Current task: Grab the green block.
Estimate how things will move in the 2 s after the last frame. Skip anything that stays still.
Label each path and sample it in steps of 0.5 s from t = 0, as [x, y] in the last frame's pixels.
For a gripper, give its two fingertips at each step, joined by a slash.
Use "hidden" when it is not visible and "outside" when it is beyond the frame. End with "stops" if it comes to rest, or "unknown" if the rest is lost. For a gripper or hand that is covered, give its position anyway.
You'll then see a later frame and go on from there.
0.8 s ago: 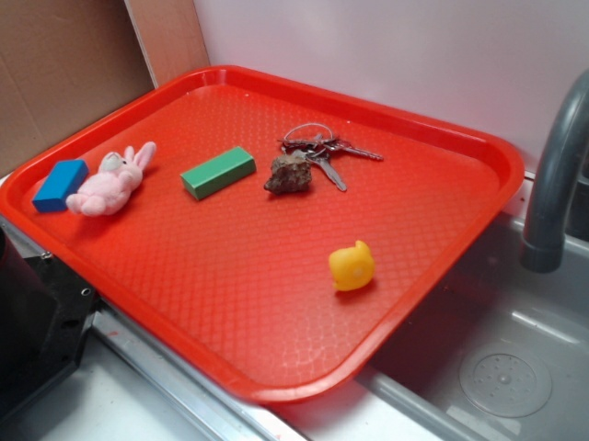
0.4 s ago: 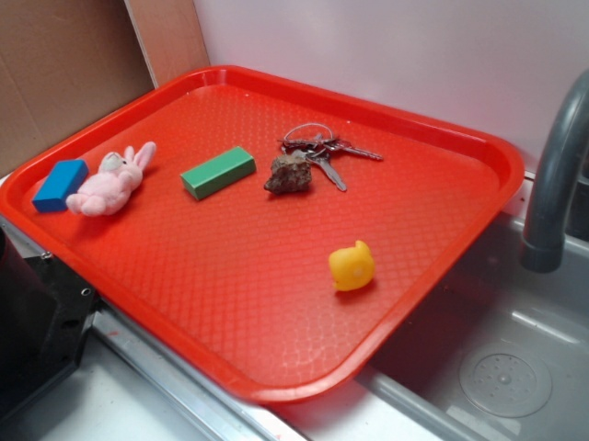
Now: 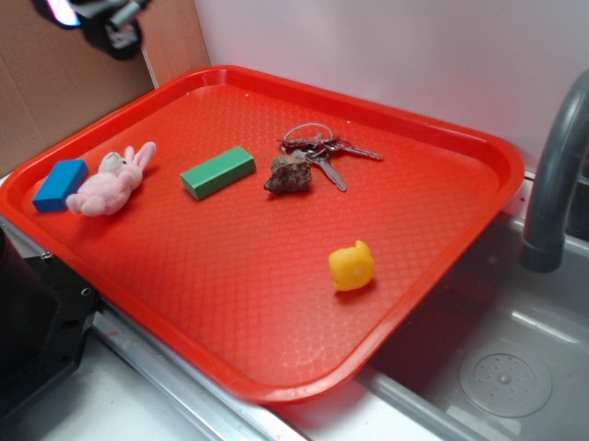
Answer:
green block: [218, 173] [218, 173] [218, 172] [211, 164] [190, 141]
robot's right gripper: [87, 28]/[132, 49] [168, 97]/[210, 124] [194, 151]/[230, 177] [205, 166]/[234, 187] [165, 113]/[192, 127]

